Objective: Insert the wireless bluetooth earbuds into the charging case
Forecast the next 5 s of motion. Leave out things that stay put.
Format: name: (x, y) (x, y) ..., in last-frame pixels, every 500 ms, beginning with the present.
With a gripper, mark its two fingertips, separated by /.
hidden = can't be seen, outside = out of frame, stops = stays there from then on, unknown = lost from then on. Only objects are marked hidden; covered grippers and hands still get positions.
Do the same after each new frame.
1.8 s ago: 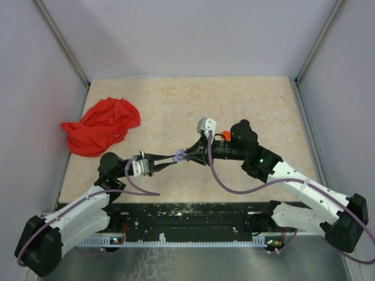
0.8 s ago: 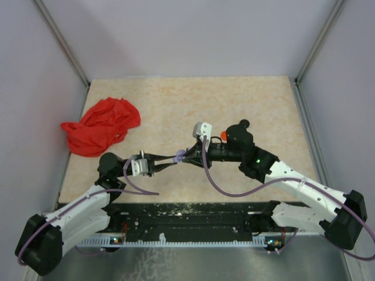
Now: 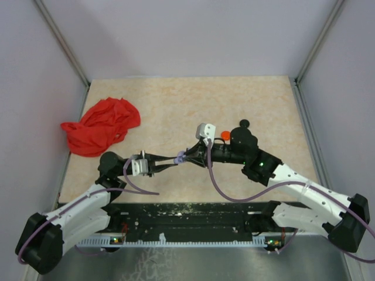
purple charging case: (180, 157) (180, 157) (180, 157) (180, 157) (180, 156) (180, 156) (180, 156) (176, 149) (168, 137) (165, 135) (165, 135)
purple earbud: (183, 158) (182, 158) (182, 159) (182, 159) (181, 158) (180, 158) (180, 158) (177, 151) (169, 139) (166, 137) (166, 137)
robot's left gripper: (177, 160)/(178, 162) (177, 160)/(178, 163) (177, 160)/(178, 163) (177, 160)/(178, 163) (177, 160)/(178, 163) (177, 159)/(177, 162) (177, 160)/(177, 162) (174, 151)/(174, 153) (165, 140)/(166, 142) stops
robot's right gripper: (183, 157)/(183, 154) (181, 159)/(182, 156) (182, 159)/(182, 156) (181, 159)/(182, 155) (180, 159)/(181, 156) (179, 163)/(180, 155) (183, 157)/(184, 150) (186, 153)/(189, 147) (191, 146)/(196, 142) (190, 148)/(193, 145) (188, 149)/(192, 147)

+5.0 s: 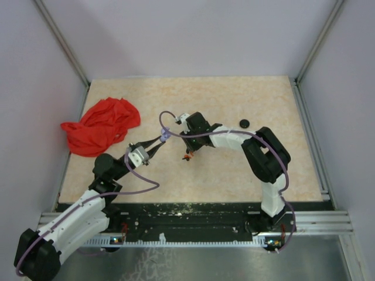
robot's right gripper: (188, 149)/(192, 146) (193, 146)/(196, 145) (208, 148)/(210, 147) (210, 159)/(215, 156) (212, 157)/(217, 155) (212, 158)/(216, 155) (211, 158)/(214, 155) (210, 160)/(214, 158) (211, 160)/(214, 159) (208, 150)/(210, 148) (197, 136)/(199, 134)

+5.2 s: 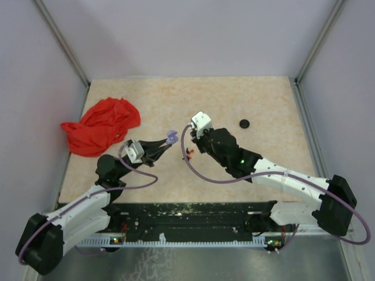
purple charging case: (172, 138) (171, 137) (165, 134) (158, 130) (149, 126) (150, 127) stops
purple earbud: (173, 139) (172, 139) (166, 136) (159, 132) (151, 127) (152, 128) stops
purple earbud: hidden (190, 131) hidden hidden (214, 165) (214, 165) (214, 165) (214, 165) (214, 165) (214, 165) hidden
robot's left gripper: (170, 141)/(171, 143) (171, 143)/(172, 145) (169, 143)/(170, 145) (155, 133)/(157, 135) (148, 130)/(149, 132) (148, 131)/(150, 132) (150, 132)/(151, 133) stops
robot's right gripper: (192, 134)/(195, 131) (188, 130)/(190, 128) (188, 134)/(190, 132) (209, 155)/(211, 154) (215, 167)/(217, 165) (209, 165)/(215, 161) (211, 159)/(217, 158) (213, 163)/(218, 163) (212, 164)/(216, 164) (213, 162)/(216, 161) (222, 159)/(224, 158)

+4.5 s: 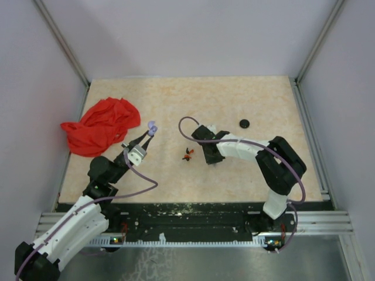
purple charging case: (152, 128) (152, 128) (152, 128) (153, 128) (153, 129) (153, 129) (154, 130) (159, 133) (164, 137) (166, 139) (168, 141)
purple earbud: (154, 129) (154, 129) (154, 129) (154, 130) (155, 130) (155, 130) (156, 131) (161, 134) (165, 138) (167, 141) (169, 143)
purple earbud: (214, 165) hidden hidden hidden hidden hidden hidden hidden hidden hidden (180, 135)
robot's left gripper: (151, 132)/(153, 134) (151, 132)/(153, 134) (151, 132)/(153, 134) (151, 132)/(153, 134) (151, 133)/(153, 134) (152, 133)/(154, 135) (153, 133)/(155, 135) (157, 136)/(159, 138) (163, 142)/(165, 144) (166, 145)/(167, 147) (166, 145)/(167, 147)
robot's right gripper: (213, 162)/(216, 161) (222, 159)/(224, 158) (215, 166)/(218, 162) (212, 169)/(215, 164) (206, 169)/(210, 165) (214, 169)/(218, 165) (216, 168)/(218, 167) (212, 156)/(213, 156) (204, 130)/(205, 130) (189, 131)/(190, 130) (180, 136)/(181, 135)

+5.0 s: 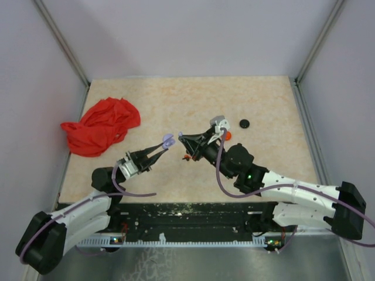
purple charging case: (168, 141) (168, 141) (168, 141) (168, 141) (167, 141) (166, 140) (166, 140) (168, 139) (174, 143) (178, 151) (178, 151)
purple earbud: (169, 143) (169, 143) (169, 143) (169, 143) (168, 143) (168, 142) (167, 142) (169, 141) (174, 145) (178, 153) (178, 153)
purple earbud: (180, 135) (178, 136) (175, 137) (173, 138) (171, 139) (170, 139) (169, 140) (172, 139) (177, 144) (180, 152) (180, 153)
robot's left gripper: (166, 145)/(167, 147) (166, 145)/(167, 148) (166, 146)/(167, 148) (165, 145)/(166, 148) (165, 145)/(166, 147) (165, 145)/(166, 147) (164, 145)/(165, 147) (162, 143)/(164, 145) (172, 145)/(173, 147) (174, 154)/(174, 156) (174, 152)/(174, 154)
robot's right gripper: (180, 136)/(181, 135) (175, 138)/(176, 138) (172, 141)/(173, 140) (173, 139)/(174, 138) (171, 140)/(172, 139) (170, 141)/(171, 140) (169, 143)/(174, 139) (177, 138)/(187, 127) (185, 144)/(189, 133) (181, 151)/(182, 141) (181, 152)/(180, 145)

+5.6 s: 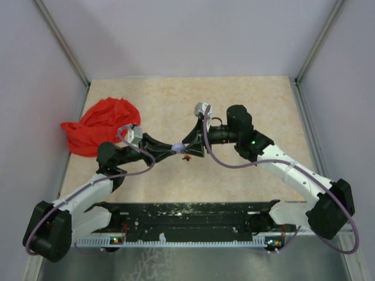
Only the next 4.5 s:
purple charging case: (178, 148) (179, 146) (179, 146) (179, 147) (179, 149) (184, 140) (191, 129) (195, 125) stops
robot's left gripper: (175, 147)/(175, 149) (175, 145)/(175, 147) (176, 146)/(176, 148) (176, 147)/(176, 149) (176, 150)/(176, 152) (175, 141)/(176, 148) (154, 124)/(163, 131) (153, 125)/(163, 131) (154, 126)/(164, 132) (157, 127)/(166, 133)
robot's right gripper: (180, 152)/(181, 143) (182, 155)/(184, 144) (181, 154)/(185, 141) (182, 152)/(185, 139) (179, 155)/(179, 148) (183, 146)/(184, 142) (191, 124)/(194, 123) (192, 125)/(198, 126) (207, 122)/(218, 121) (219, 134)/(231, 131)

